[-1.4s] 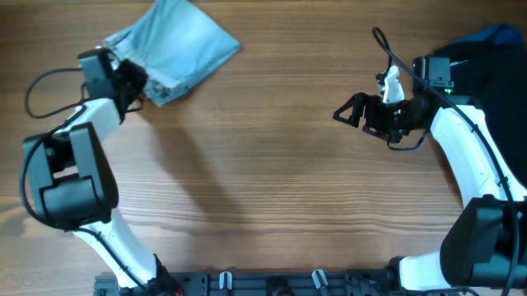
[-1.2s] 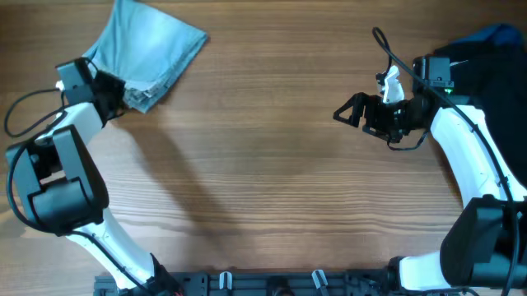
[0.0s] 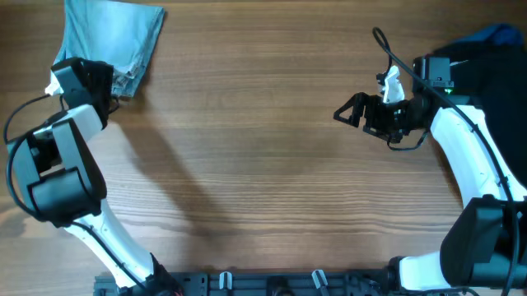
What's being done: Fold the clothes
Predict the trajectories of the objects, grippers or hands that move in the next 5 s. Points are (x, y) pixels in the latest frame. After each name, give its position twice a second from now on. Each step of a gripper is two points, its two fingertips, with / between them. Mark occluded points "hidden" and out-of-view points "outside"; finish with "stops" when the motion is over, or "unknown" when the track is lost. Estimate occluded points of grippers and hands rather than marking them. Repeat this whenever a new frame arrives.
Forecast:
robot's left gripper: (100, 88)/(104, 63) (84, 94)/(93, 58) (92, 144)/(125, 117) (103, 145)/(138, 123) (103, 145)/(138, 123) (103, 145)/(138, 123) (103, 145)/(138, 123) (103, 145)/(138, 123) (103, 145)/(138, 123) (103, 146)/(139, 124) (136, 142)/(178, 142)
robot's right gripper: (336, 116)/(363, 128) (337, 115)/(364, 126) (358, 130)/(392, 137) (403, 176)/(448, 190) (409, 173)/(450, 193) (402, 149)/(445, 161) (377, 151)/(422, 146) (371, 153)/(415, 146) (366, 156)/(411, 147) stops

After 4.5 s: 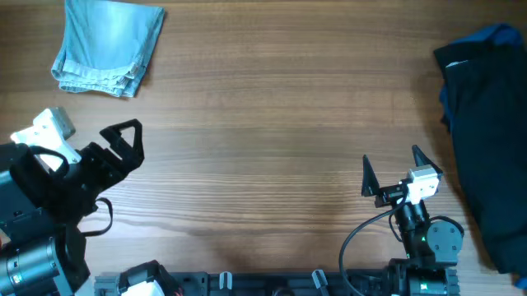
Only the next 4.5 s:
robot's left gripper: (103, 146)/(139, 124) (136, 142)/(178, 142) (152, 147)/(193, 156) (144, 150)/(185, 154) (146, 157)/(186, 158) stops

